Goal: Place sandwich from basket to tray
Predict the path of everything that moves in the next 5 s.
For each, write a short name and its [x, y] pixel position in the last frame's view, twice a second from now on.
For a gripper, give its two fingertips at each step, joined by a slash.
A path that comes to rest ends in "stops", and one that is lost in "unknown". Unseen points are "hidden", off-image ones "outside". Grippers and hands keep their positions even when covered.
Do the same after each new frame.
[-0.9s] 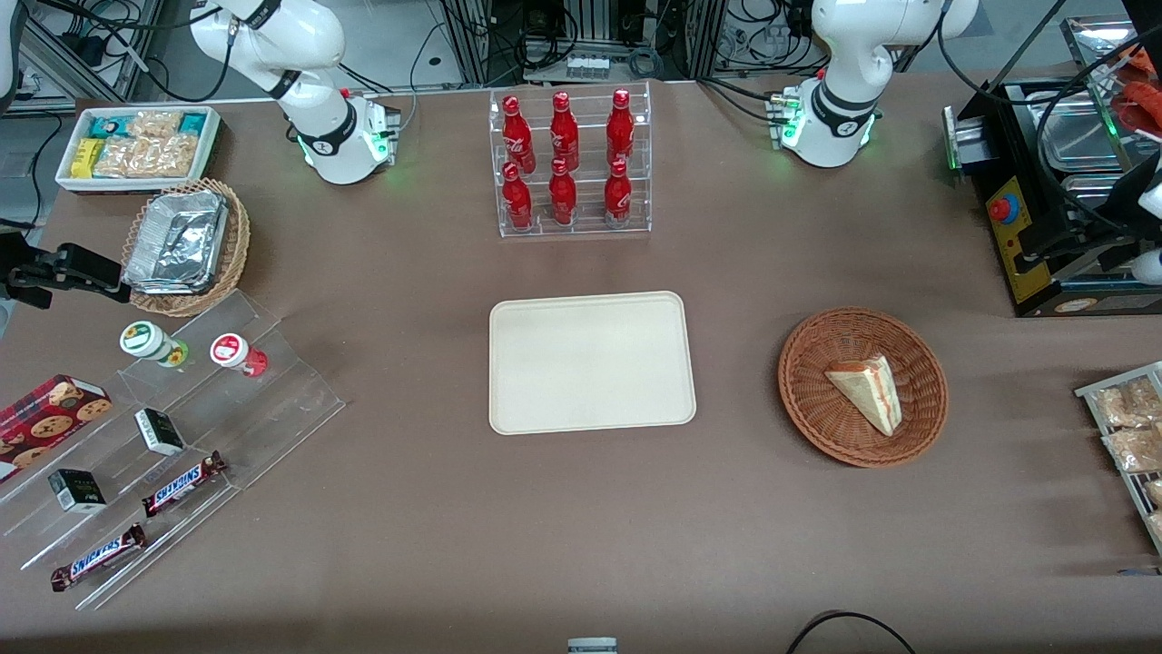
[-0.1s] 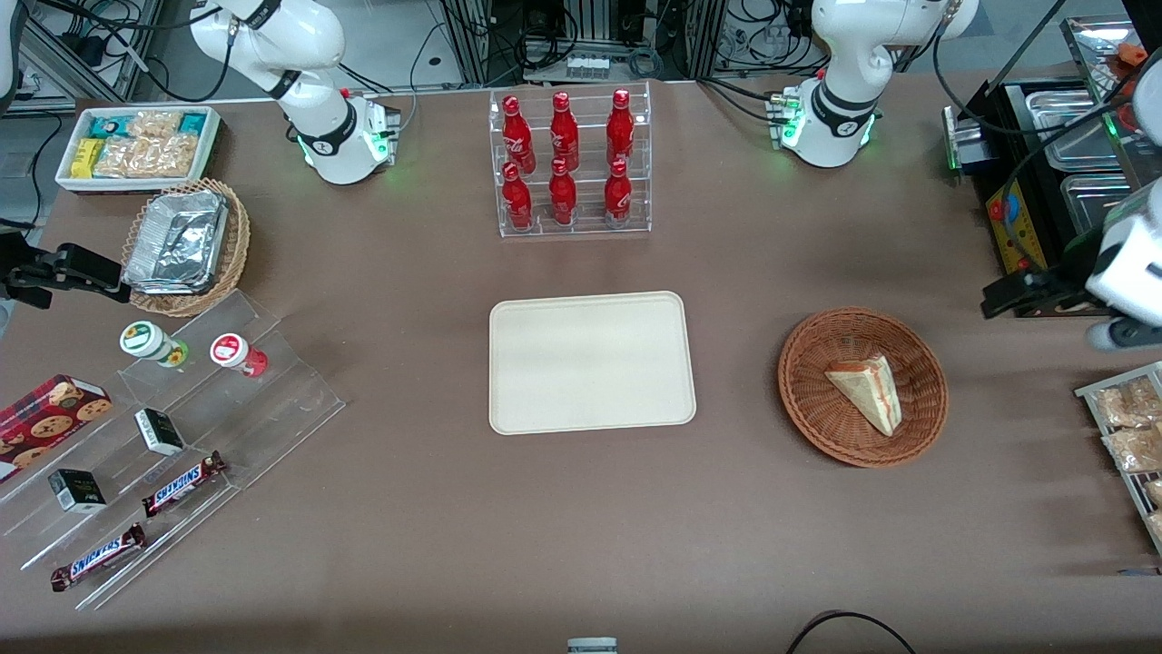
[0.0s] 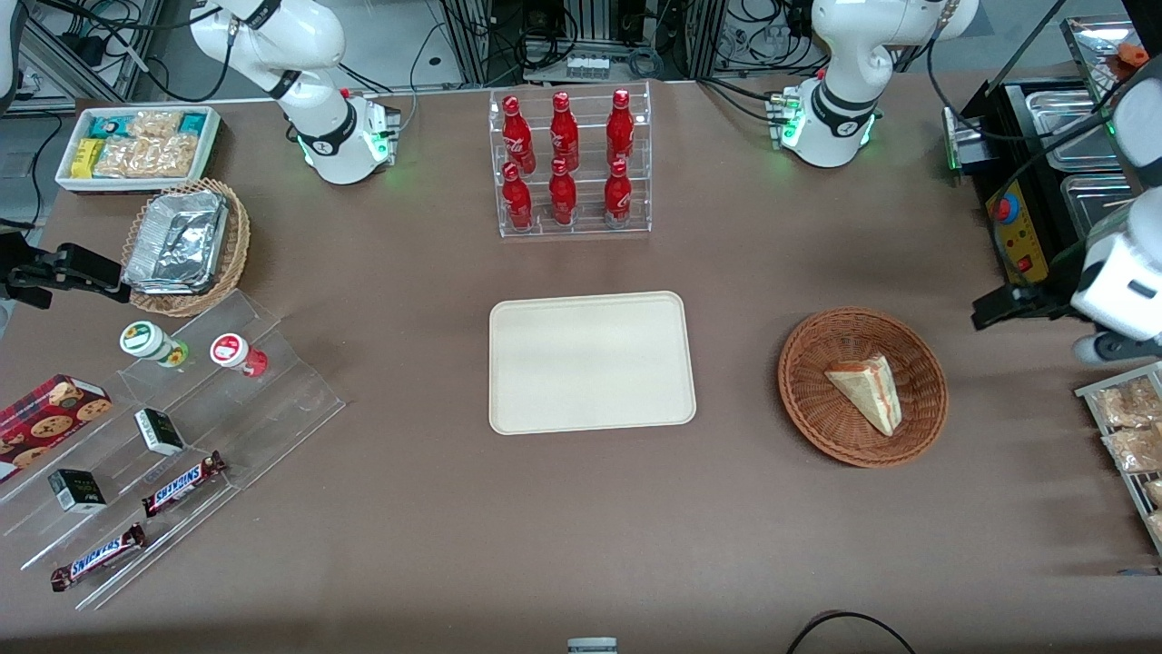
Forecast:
triangular sandwich: [868, 391] [868, 391] [868, 391] [868, 391] [868, 391] [868, 391] [861, 389] [827, 378] [726, 371] [625, 365] [583, 361]
gripper: [979, 321]/[1047, 311] [932, 357]/[987, 338] [904, 374]/[949, 348] [872, 387]/[913, 362] [862, 392]/[902, 367] [856, 390]/[885, 371] [855, 385]/[867, 378] [833, 359]/[842, 355] [716, 344]/[726, 343] [622, 341]/[632, 341] [583, 340]/[592, 341]

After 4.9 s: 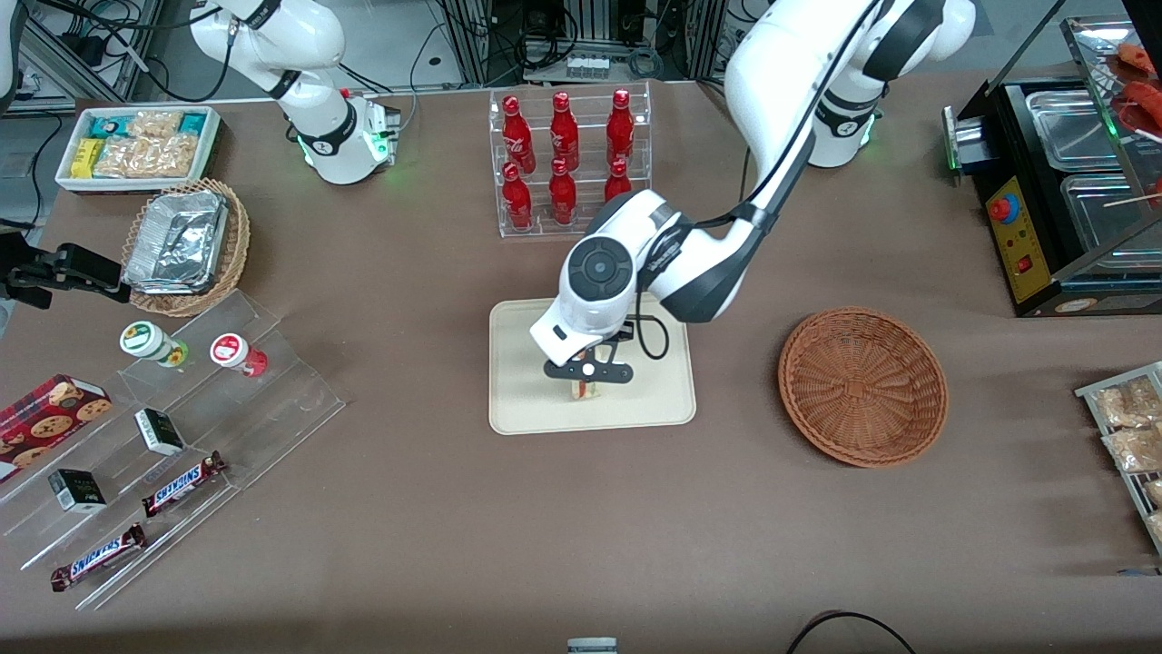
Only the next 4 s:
gripper: [584, 340]/[593, 341] [583, 341]/[591, 342] [583, 339]/[591, 339] [572, 343]/[603, 343] [611, 352]/[668, 342] [748, 336]/[813, 319] [877, 293]/[948, 282] [981, 248]/[1053, 244] [982, 251]/[1057, 249]

